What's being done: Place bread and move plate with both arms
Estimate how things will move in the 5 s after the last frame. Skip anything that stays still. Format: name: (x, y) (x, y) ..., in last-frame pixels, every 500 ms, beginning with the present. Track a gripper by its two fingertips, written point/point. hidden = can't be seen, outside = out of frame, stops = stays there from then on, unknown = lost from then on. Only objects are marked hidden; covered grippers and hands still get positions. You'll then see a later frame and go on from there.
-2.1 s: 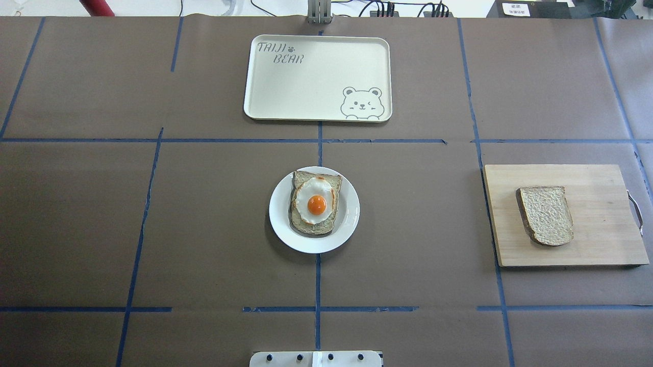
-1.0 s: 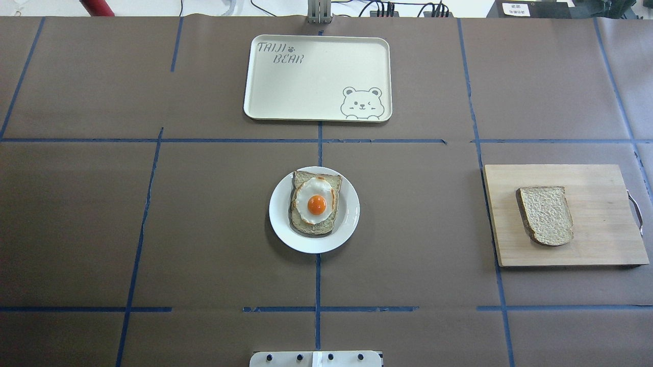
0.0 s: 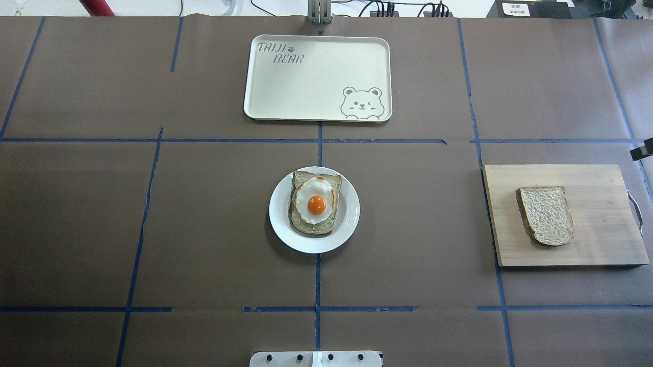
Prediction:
plain bread slice: (546, 215) (546, 215) (546, 215) (546, 215) (546, 215) (542, 216) (535, 218) (528, 219) (504, 202) (449, 175) (367, 169)
robot's right gripper: (635, 156)/outside (565, 173)/(596, 174) (553, 191)/(580, 192) (551, 202)/(574, 202) (548, 207)/(569, 207) (548, 209)/(561, 209) (549, 212)/(551, 212) (546, 212)/(547, 212) (529, 195)/(530, 194) (475, 159)/(476, 159) (384, 159)/(385, 159)

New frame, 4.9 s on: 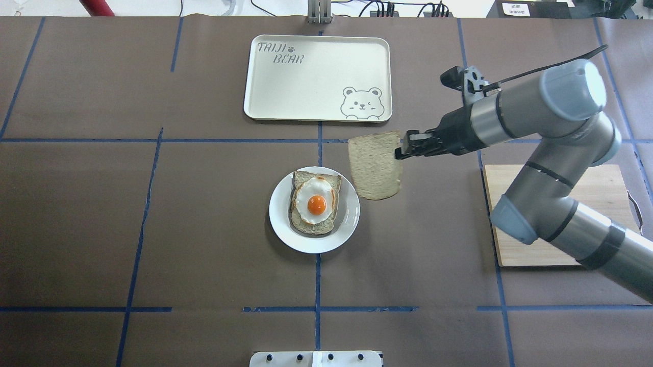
plain bread slice: (374, 165) (322, 192) (312, 207) stops
robot's left gripper: outside outside outside outside outside outside outside/(36, 134) (130, 174)/(165, 167) (221, 205)/(255, 190) (247, 203)/(268, 182) (262, 204)/(278, 186)
robot's right gripper: (397, 156)/(398, 156) (337, 184)/(338, 184) (329, 200)/(330, 200) (335, 200)/(337, 200) (349, 173)/(381, 176) (438, 124)/(475, 120) (581, 111)/(615, 95) outside outside stops

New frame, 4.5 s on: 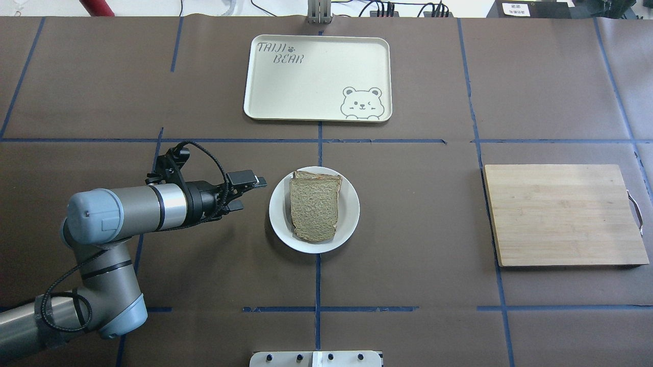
plain bread slice: (314, 210) (314, 210) (314, 210) (315, 210) (317, 208) (320, 197) (320, 154) (317, 104) (309, 70) (311, 59) (315, 64)
white round plate: (314, 210) (314, 210) (314, 210) (315, 210) (317, 209) (318, 199) (320, 158) (317, 109) (310, 77) (311, 65) (313, 68)
bread slice with fried egg: (315, 203) (315, 203) (315, 203) (315, 203) (317, 202) (318, 192) (319, 151) (315, 103) (308, 71) (309, 60) (312, 64)
robot's left gripper: (247, 203)/(268, 182) (262, 204)/(278, 186) (274, 214)/(288, 200) (283, 225)/(295, 214) (290, 222)/(292, 219) (293, 217)/(294, 216) (295, 182)/(296, 181) (301, 104)/(301, 103) (291, 78)/(292, 77) (298, 81)/(298, 79) (292, 96)/(303, 79)

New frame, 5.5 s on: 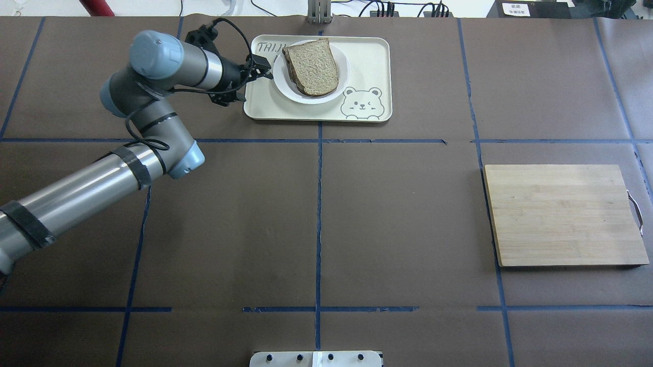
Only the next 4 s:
robot's left gripper: (249, 97)/(274, 76) (159, 83)/(191, 75) (14, 87)/(53, 100) outside outside outside stops

